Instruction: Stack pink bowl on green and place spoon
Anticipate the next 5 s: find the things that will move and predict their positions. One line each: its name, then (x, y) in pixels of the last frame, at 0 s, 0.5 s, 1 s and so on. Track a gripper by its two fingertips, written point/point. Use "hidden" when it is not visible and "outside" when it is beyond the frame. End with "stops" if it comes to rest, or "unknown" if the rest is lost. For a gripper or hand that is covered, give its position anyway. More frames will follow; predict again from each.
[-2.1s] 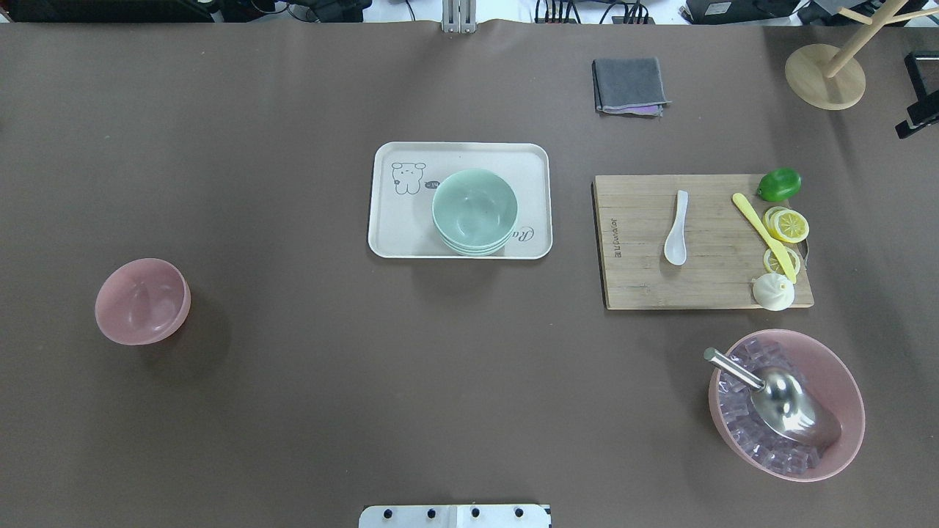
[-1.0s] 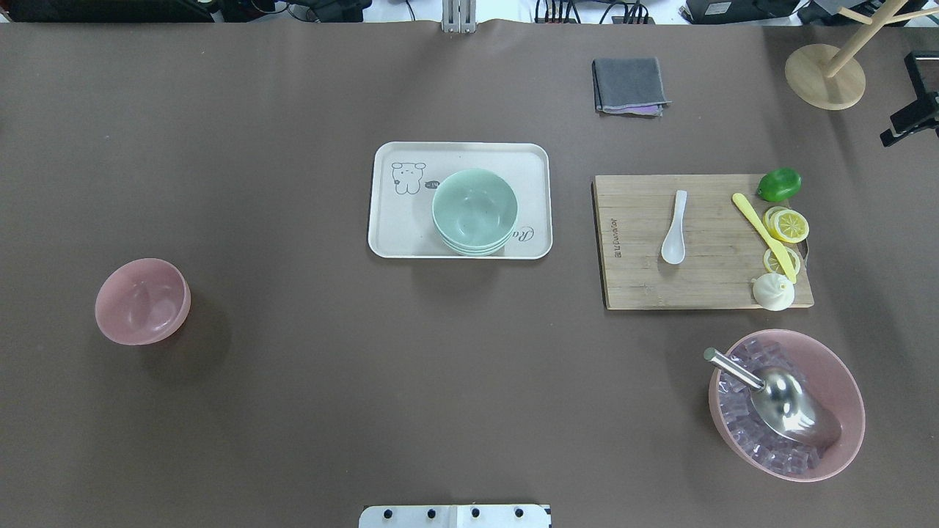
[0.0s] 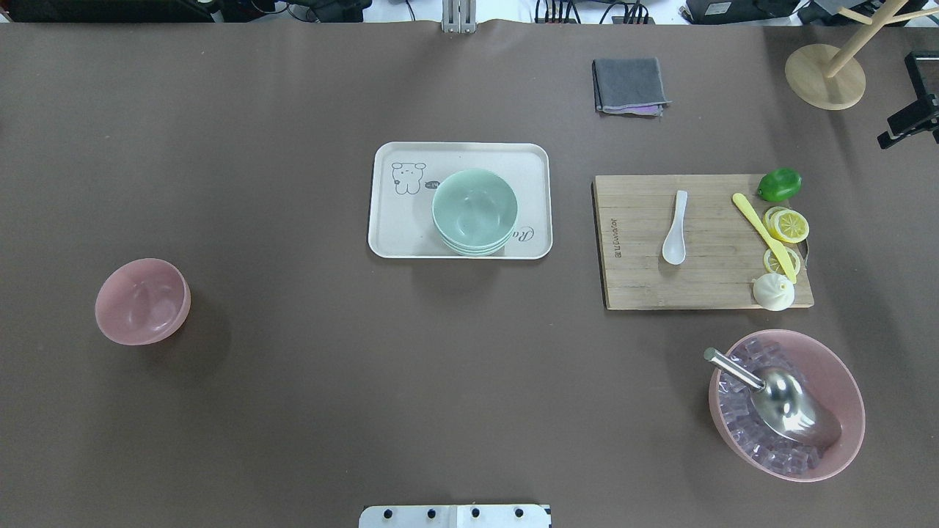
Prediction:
small pink bowl: (142, 302) (142, 302) (142, 302) (142, 302) (163, 291) (225, 257) (333, 236) (445, 216) (485, 209) (486, 207) (474, 205)
robot's left gripper: outside outside/(12, 211) (44, 267)/(92, 280) (73, 292)/(117, 308) (100, 301)/(122, 310) (180, 266)/(182, 266) (357, 191)/(360, 191) (431, 209)/(434, 208) (447, 219)/(449, 219) (441, 215)/(447, 214) (425, 175)/(460, 171)
robot's right gripper: (883, 143)/(934, 138) (868, 147)/(918, 141) (848, 152)/(898, 144) (832, 157)/(880, 148) (826, 157)/(874, 147) (801, 151)/(851, 146) (723, 167)/(774, 171) (683, 196)/(735, 202) (675, 201)/(727, 207) (674, 201)/(726, 207) (665, 218)/(716, 224)

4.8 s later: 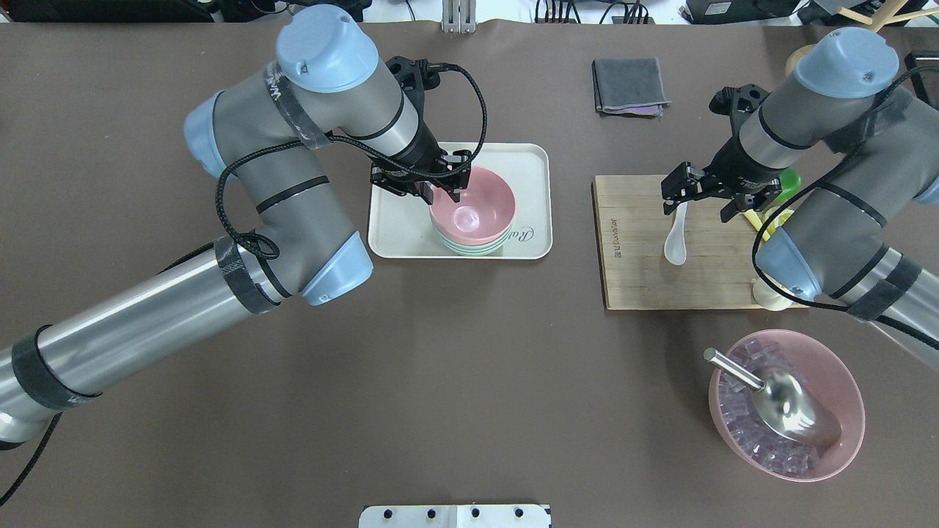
white ceramic spoon: (676, 235) (676, 235) (676, 235) (676, 233) (669, 223) (567, 198) (507, 194) (489, 198) stops
robot's left gripper: (438, 198)/(456, 196) (387, 155)/(445, 146) (372, 151)/(431, 141) (366, 152)/(425, 142) (343, 148)/(401, 137) (226, 131)/(280, 118) (196, 133)/(248, 122) (168, 144)/(219, 133) (10, 154)/(63, 159) outside outside
robot's right gripper: (667, 210)/(720, 216) (665, 224)/(713, 230) (664, 223)/(702, 229) (674, 227)/(687, 229) (638, 189)/(642, 190) (517, 166)/(521, 167) (492, 165)/(500, 169) (631, 141)/(673, 160) (847, 113)/(900, 119) (915, 112)/outside (918, 110)/outside

